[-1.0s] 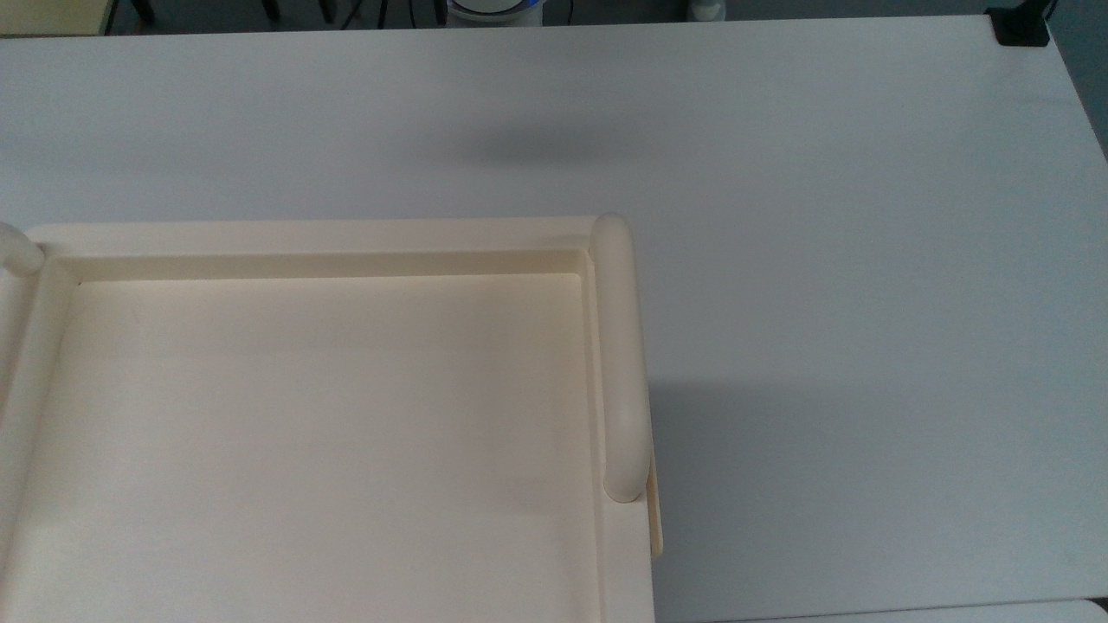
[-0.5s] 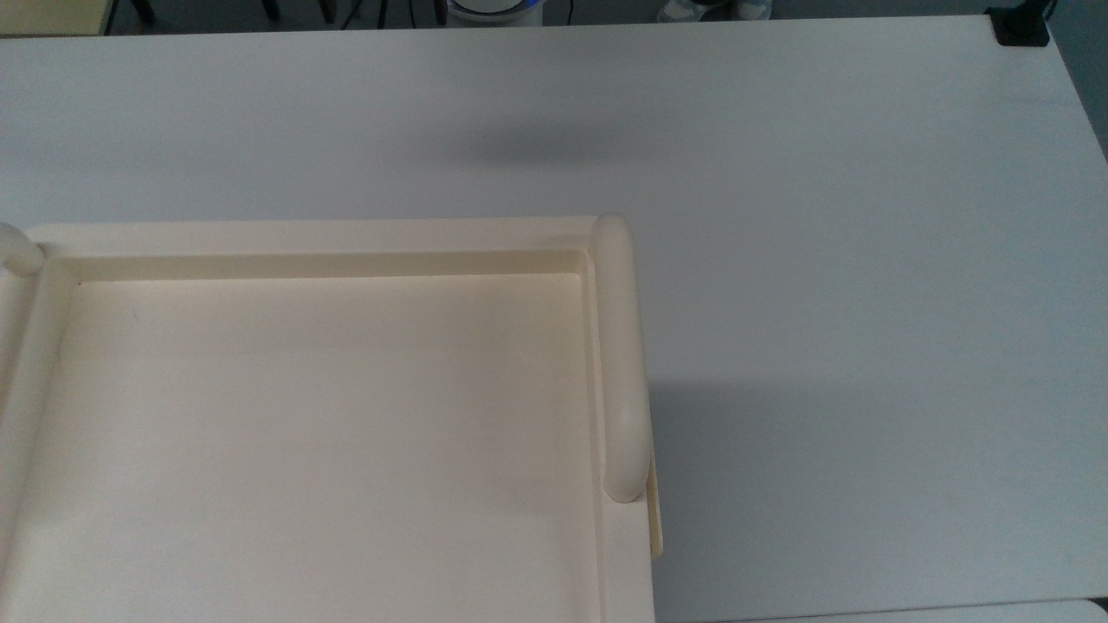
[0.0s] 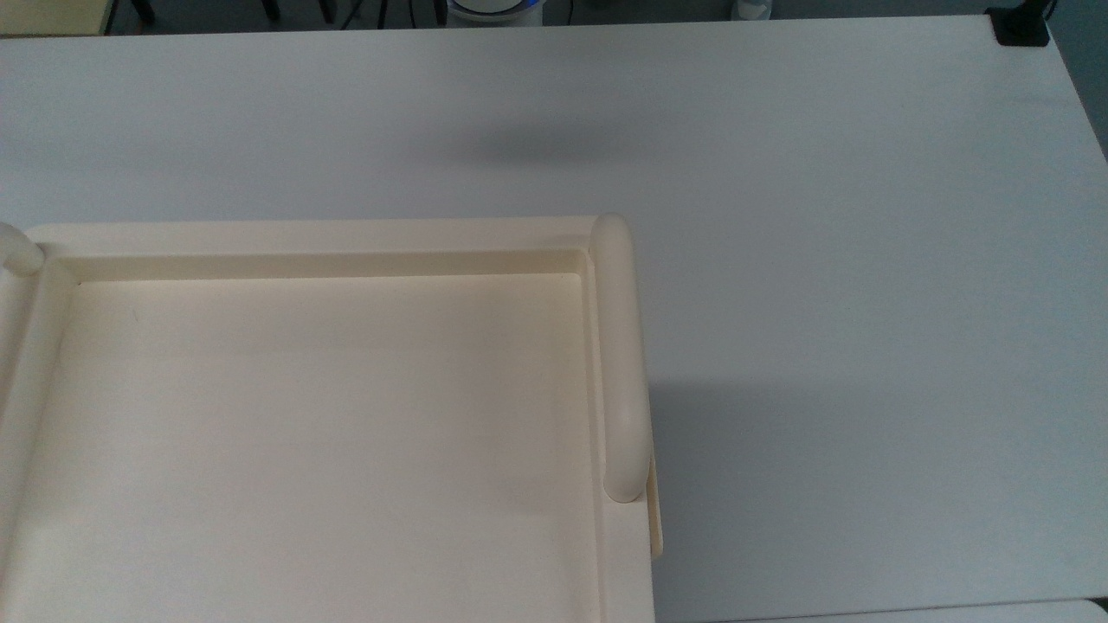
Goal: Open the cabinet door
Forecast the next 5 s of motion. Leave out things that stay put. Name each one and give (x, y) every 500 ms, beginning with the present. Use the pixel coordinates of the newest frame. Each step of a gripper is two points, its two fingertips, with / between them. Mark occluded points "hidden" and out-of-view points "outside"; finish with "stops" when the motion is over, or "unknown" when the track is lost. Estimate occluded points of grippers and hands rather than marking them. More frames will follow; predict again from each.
gripper: (342, 24)/(442, 26) (344, 27)/(445, 27) (345, 47)/(451, 40) (403, 111)/(484, 104) (482, 197)/(554, 186) (501, 257)/(571, 247) (502, 285)/(567, 279) (502, 307)/(565, 301) (521, 309)/(539, 308) stops

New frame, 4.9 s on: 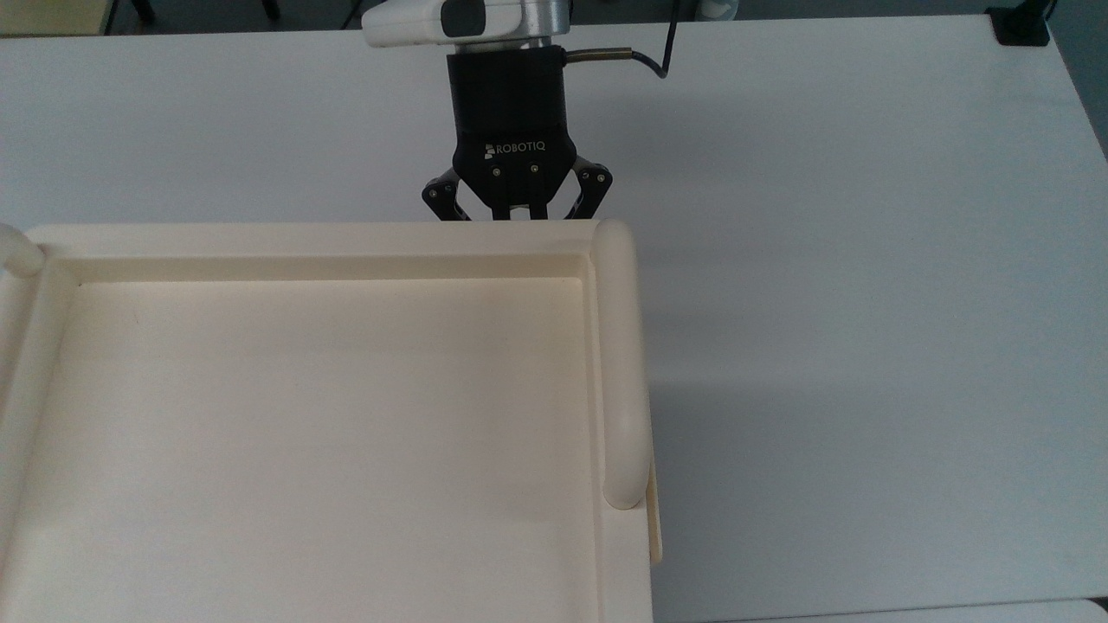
cream toy cabinet: (324, 434) (322, 433) (319, 429) (319, 429) (315, 428) (297, 427) stops
cream cabinet door: hidden hidden hidden hidden (336, 254) (296, 220) (253, 188) (218, 170) (201, 163) stops
gripper: (520, 307)/(538, 306) (517, 302)/(535, 301) (512, 293)/(529, 291) (509, 277)/(527, 275) (437, 244)/(510, 240) (363, 170)/(440, 164) (250, 111)/(355, 102) (183, 58)/(287, 53) (175, 3)/(278, 2) (282, 4)/(383, 6) (370, 19)/(471, 15)

